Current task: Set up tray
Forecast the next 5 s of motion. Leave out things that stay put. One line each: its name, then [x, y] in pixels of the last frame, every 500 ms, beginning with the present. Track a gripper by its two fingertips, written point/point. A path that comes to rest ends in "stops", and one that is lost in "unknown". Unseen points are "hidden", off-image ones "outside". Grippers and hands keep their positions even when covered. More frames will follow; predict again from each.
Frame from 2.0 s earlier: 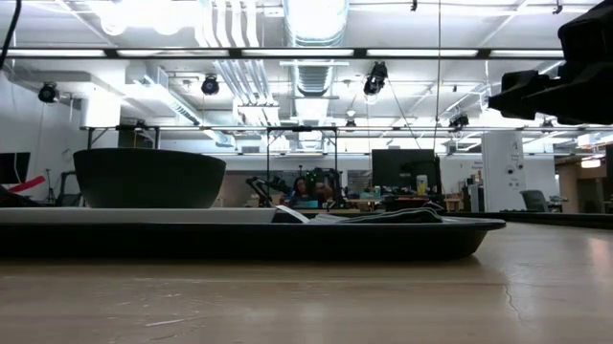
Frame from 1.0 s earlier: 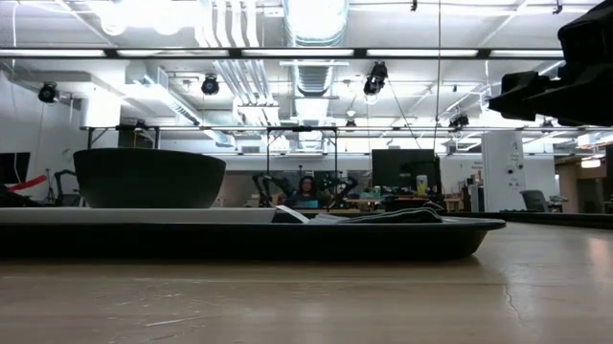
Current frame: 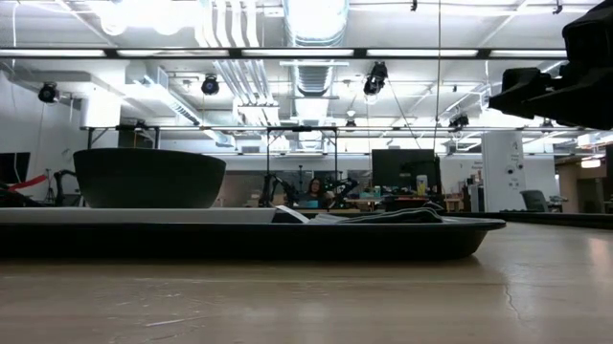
metal fork with taped handle: hidden hidden hidden hidden hidden hidden hidden hidden [113, 56] [155, 69] [215, 53]
robot's left gripper: outside outside outside outside outside outside outside outside [93, 52]/[92, 52] [158, 68]/[158, 68] [212, 54]/[212, 54]
robot's right gripper: [521, 108]/[490, 106] [521, 108]/[490, 106] [521, 108]/[490, 105] [521, 108]/[490, 105] [521, 108]/[490, 105] [521, 108]/[490, 105] [522, 103]/[490, 103] [516, 32]/[486, 54] [515, 15]/[485, 37] [491, 35]/[468, 50] [440, 18]/[423, 31]

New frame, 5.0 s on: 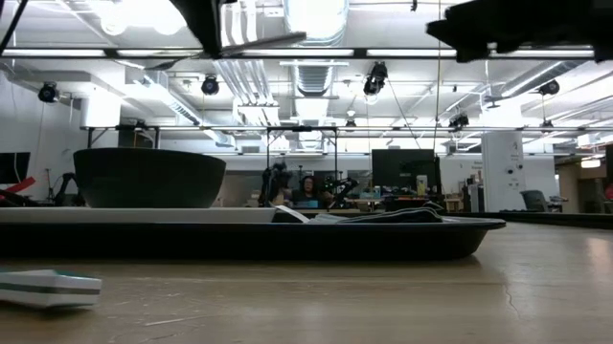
metal fork with taped handle: [215, 53] [215, 62] [215, 72] [215, 79] [216, 79] [214, 79] [218, 83] [253, 100] [289, 116] [318, 125] [343, 129]
robot's left gripper: [212, 54]/[212, 54] [221, 61]/[221, 61] [217, 75]/[217, 75] [215, 80]/[215, 80] [219, 79]/[219, 79] [217, 79]/[217, 79] [213, 79]/[213, 79] [212, 77]/[208, 76] [225, 12]/[225, 8] outside [215, 9]/[208, 1]
robot's right gripper: [440, 18]/[423, 31] [357, 62]/[351, 62] [311, 42]/[308, 38] [283, 70]/[283, 59] [283, 85]/[282, 75] [277, 82]/[277, 79] [276, 81]/[276, 79] [286, 89]/[286, 88] [335, 111]/[336, 109] [374, 116]/[375, 115] [385, 123]/[388, 123]

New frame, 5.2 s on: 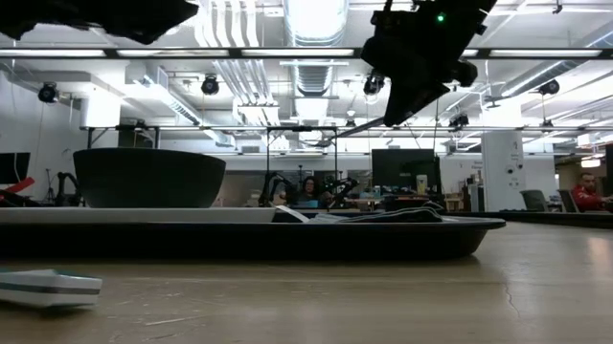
metal fork with taped handle: [352, 130] [359, 153] [365, 176] [372, 179] [391, 199] [386, 206] [370, 212] [357, 217] stops
robot's left gripper: [195, 5]/outside [145, 14]/[130, 5] [125, 12]/[105, 2] [119, 14]/[99, 3] [107, 21]/[84, 10] stops
robot's right gripper: [388, 125]/[391, 124] [396, 149]/[401, 150] [392, 172]/[398, 173] [386, 176]/[394, 177] [395, 199]/[403, 199] [396, 200]/[404, 200] [370, 212]/[381, 212] [366, 221]/[396, 221] [348, 208]/[380, 208] [328, 210]/[355, 212] [325, 212]/[346, 212]

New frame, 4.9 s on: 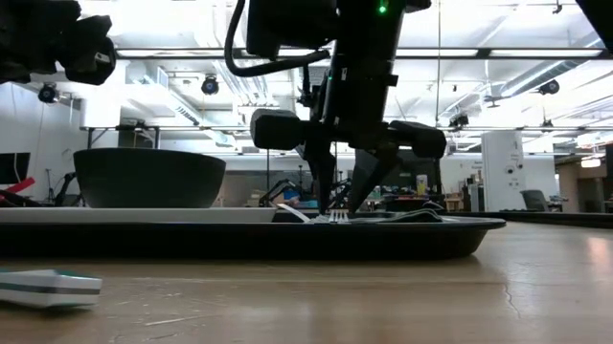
metal fork with taped handle: [354, 217] [352, 218] [338, 219] [337, 219] [337, 219] [337, 219] [337, 219] [337, 219] [334, 218] [334, 214] [347, 216]
metal table knife: [308, 218] [307, 218] [302, 217] [300, 217] [300, 217] stops
dark striped cloth napkin: [389, 220] [391, 220] [402, 220] stops
robot's right gripper: [324, 211]/[346, 212] [334, 223]/[351, 222] [337, 225]/[342, 225] [336, 221]/[336, 221] [355, 217]/[355, 217] [338, 206]/[338, 206] [332, 210]/[348, 209] [336, 226]/[349, 225] [345, 231]/[348, 231] [346, 218]/[349, 218] [364, 219]/[366, 219]

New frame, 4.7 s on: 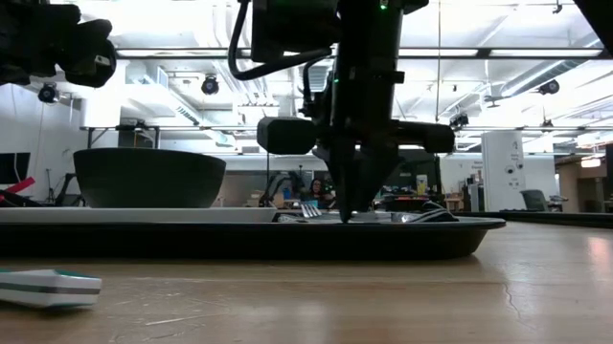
metal fork with taped handle: [339, 215] [351, 216] [352, 219] [352, 219] [353, 219] [357, 219] [360, 219] [365, 219] [372, 219] stops
metal table knife: [296, 220] [296, 220] [296, 220] [296, 220] [296, 220] [298, 218] [300, 217] [304, 216] [314, 217] stops
robot's right gripper: [349, 219]/[352, 218] [363, 219]/[365, 219] [355, 220]/[371, 218] [350, 222]/[371, 219] [325, 228]/[350, 225] [332, 241]/[362, 237] [328, 243]/[365, 241] [337, 243]/[374, 241] [345, 222]/[379, 219] [328, 181]/[354, 177] [307, 132]/[329, 127]

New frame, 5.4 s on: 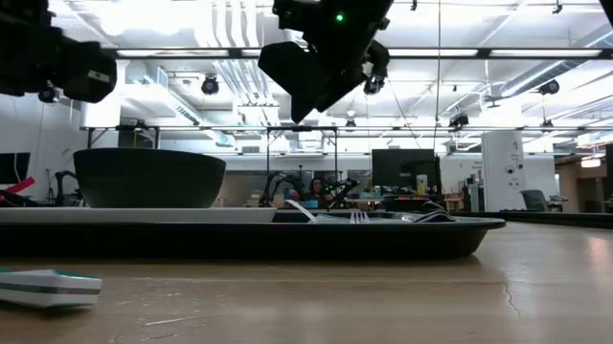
robot's left gripper: [97, 52]/[71, 42] [80, 25]/[49, 13] [80, 22]/[49, 10] [90, 31]/[59, 20] outside outside outside outside outside outside outside
robot's right gripper: [297, 120]/[317, 112] [301, 109]/[318, 100] [354, 44]/[353, 59] [429, 53]/[420, 66] [467, 70]/[452, 82] [468, 85]/[453, 95] stops

